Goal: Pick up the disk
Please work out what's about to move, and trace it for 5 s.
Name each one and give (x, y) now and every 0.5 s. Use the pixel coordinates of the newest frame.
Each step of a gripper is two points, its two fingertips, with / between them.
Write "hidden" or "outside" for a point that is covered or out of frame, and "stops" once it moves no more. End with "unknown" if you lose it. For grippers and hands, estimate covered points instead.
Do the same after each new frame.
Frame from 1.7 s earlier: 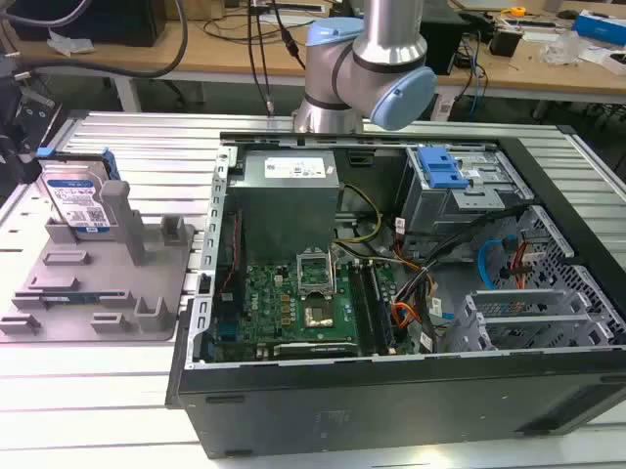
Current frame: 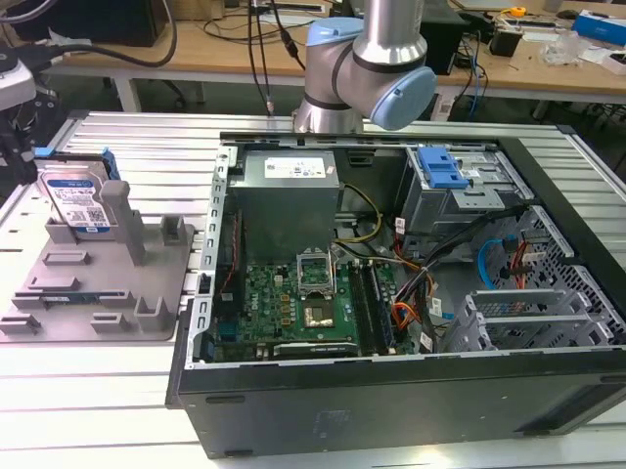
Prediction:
black two-finger gripper: (30, 181)/(0, 174) (30, 181)/(0, 178) (38, 178)/(0, 183) (51, 172)/(0, 188) (50, 172)/(1, 192) (49, 172)/(5, 196) (48, 171)/(11, 198) (46, 172)/(14, 199) (44, 171)/(16, 198) (43, 168)/(17, 195) (42, 166)/(18, 192)

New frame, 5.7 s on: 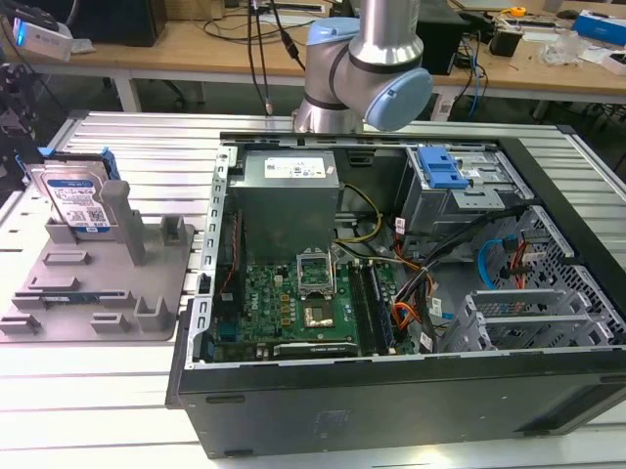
black two-finger gripper: (41, 162)/(20, 189) (41, 149)/(23, 173) (37, 140)/(19, 161) (36, 139)/(18, 159) (39, 139)/(21, 159) (43, 139)/(25, 159) (47, 142)/(29, 163) (51, 146)/(33, 168) (55, 150)/(37, 173) (56, 152)/(39, 176) (57, 154)/(40, 178)

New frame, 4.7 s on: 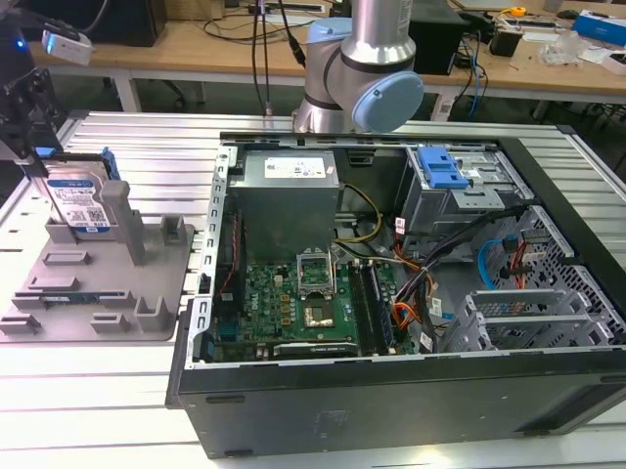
black two-finger gripper: (57, 153)/(39, 177) (57, 155)/(41, 179) (58, 157)/(43, 181) (58, 159)/(44, 183) (59, 160)/(46, 185) (58, 162)/(47, 185) (57, 164)/(47, 185) (56, 166)/(48, 185) stops

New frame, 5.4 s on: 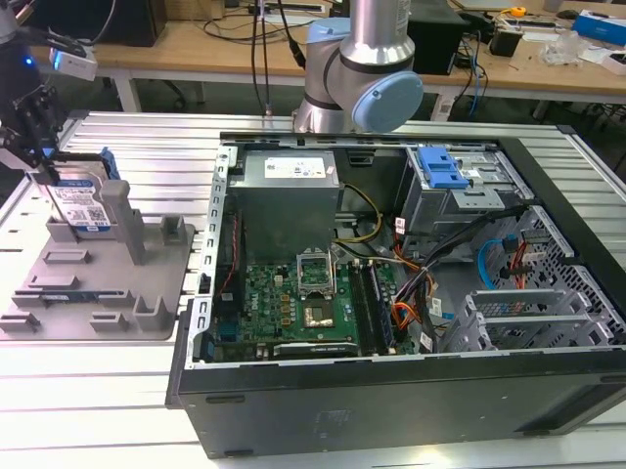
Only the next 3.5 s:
hard disk in blue caddy: (77, 192) (75, 187) (70, 175) (65, 163) (54, 142) (46, 121) (38, 102) (31, 87)
black two-finger gripper: (55, 169)/(49, 185) (51, 164)/(45, 179) (45, 150)/(37, 166) (37, 135)/(29, 150) (23, 108)/(15, 123) (11, 84)/(4, 100) outside outside

